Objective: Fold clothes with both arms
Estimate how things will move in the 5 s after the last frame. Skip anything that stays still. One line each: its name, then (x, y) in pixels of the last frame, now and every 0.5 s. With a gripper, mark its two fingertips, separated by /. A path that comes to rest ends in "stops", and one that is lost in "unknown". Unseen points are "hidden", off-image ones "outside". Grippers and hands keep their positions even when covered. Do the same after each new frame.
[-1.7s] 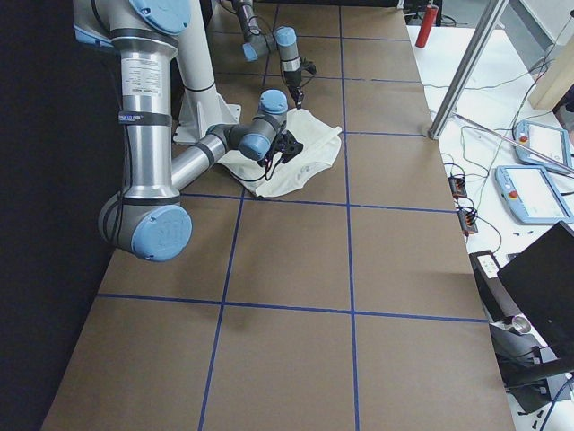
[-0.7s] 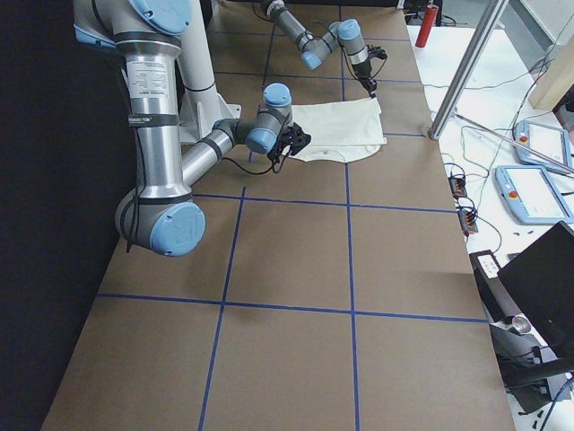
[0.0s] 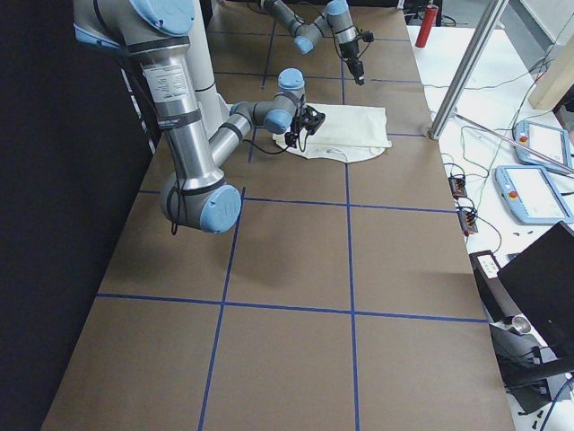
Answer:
robot's left gripper: (359, 84)/(362, 85) (351, 77)/(354, 78) stops
robot's right gripper: (307, 131)/(295, 147) (299, 123)/(296, 139) (288, 130)/(290, 142) (282, 134)/(286, 144) (282, 141)/(286, 151) (284, 152)/(289, 162) (283, 139)/(281, 151) (288, 136)/(275, 149) (284, 142)/(273, 151) (280, 144)/(273, 149) (282, 140)/(279, 143)

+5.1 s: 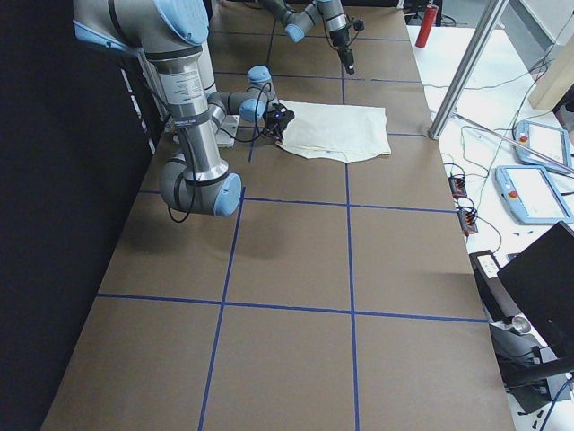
robot's left gripper: (350, 73)/(352, 75) (349, 72)/(352, 73) (348, 70)/(351, 71) (347, 71)/(350, 72) (347, 71)/(350, 72) (347, 71)/(350, 72) (344, 72)/(347, 73) (310, 83)/(314, 84) (282, 97)/(285, 100) (272, 103)/(276, 105) (272, 106)/(273, 108)

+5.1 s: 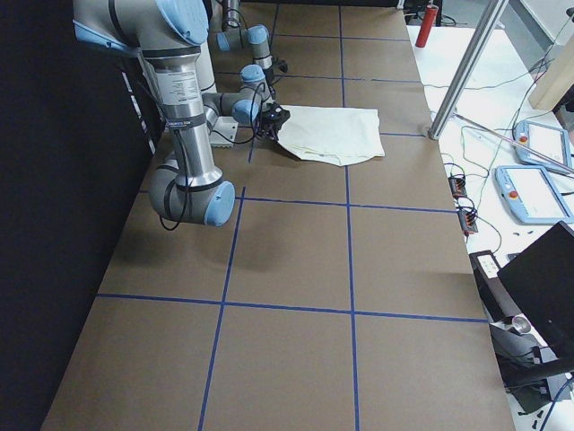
cream shirt: (328, 134) (317, 129) (311, 127) (312, 129) (313, 131) (315, 132) (317, 133) (320, 133) stops
robot's left gripper: (273, 107)/(273, 107) (273, 98)/(273, 98) (256, 80)/(256, 80) (273, 72)/(273, 72) (310, 75)/(310, 75) (325, 86)/(325, 86) (330, 95)/(330, 95) (338, 96)/(339, 97) (334, 88)/(337, 91) (320, 96)/(320, 96) (312, 105)/(312, 105)
robot's right gripper: (277, 141)/(276, 142) (275, 139)/(274, 140) (254, 124)/(254, 124) (268, 117)/(268, 117) (302, 125)/(301, 125) (318, 133)/(317, 133) (324, 137)/(323, 138) (331, 144)/(330, 145) (333, 147)/(333, 148) stops

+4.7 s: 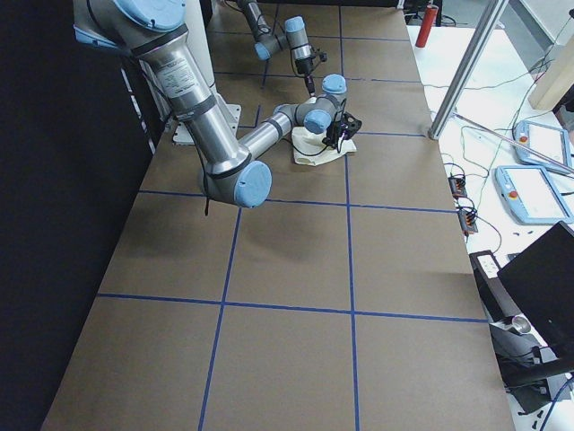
robot's left gripper: (314, 102)/(314, 102) (312, 106)/(312, 106) (311, 109)/(311, 109) (295, 107)/(295, 107) (285, 103)/(285, 103) (295, 99)/(295, 99) (301, 111)/(301, 111) (297, 115)/(297, 115) (297, 112)/(297, 112) (299, 99)/(299, 99) (304, 93)/(304, 93)
robot's right gripper: (335, 147)/(334, 148) (335, 146)/(334, 146) (335, 145)/(335, 146) (335, 146)/(335, 146) (336, 146)/(335, 147) (337, 146)/(336, 147) (337, 146)/(336, 147) (337, 145)/(336, 146) (338, 146)/(338, 147) (338, 146)/(338, 147) (349, 141)/(342, 151)

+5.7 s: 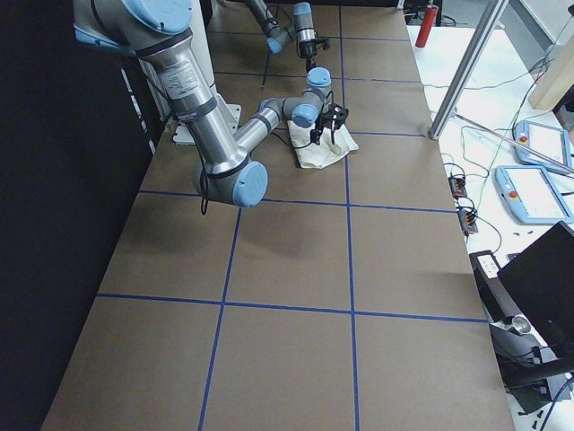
robot's left gripper: (314, 87)/(314, 87) (315, 86)/(315, 86) (314, 86)/(314, 86) (314, 85)/(314, 85) (329, 62)/(329, 62) (342, 24)/(341, 24) outside outside outside outside outside
robot's right gripper: (328, 129)/(319, 144) (324, 137)/(319, 145) (341, 143)/(341, 143) (367, 147)/(367, 147) (384, 170)/(384, 170) (364, 233)/(364, 233) (326, 272)/(326, 276) (319, 259)/(317, 284) (321, 261)/(320, 291) stops

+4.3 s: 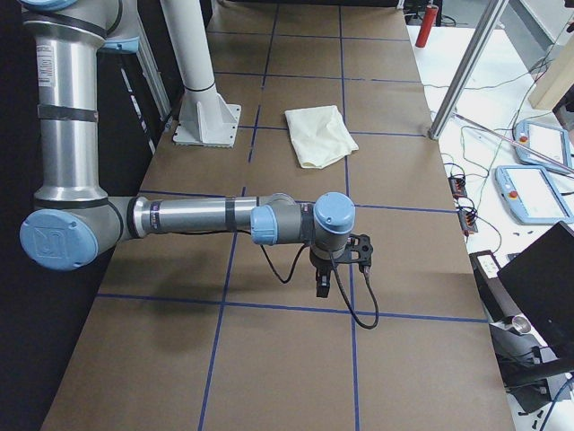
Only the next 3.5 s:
robot's right gripper: (321, 261)/(320, 291) (321, 262)/(320, 293) (322, 262)/(321, 292) (322, 262)/(321, 292) (320, 263)/(319, 293) (321, 261)/(320, 291) (321, 250)/(321, 280) (327, 252)/(328, 282)

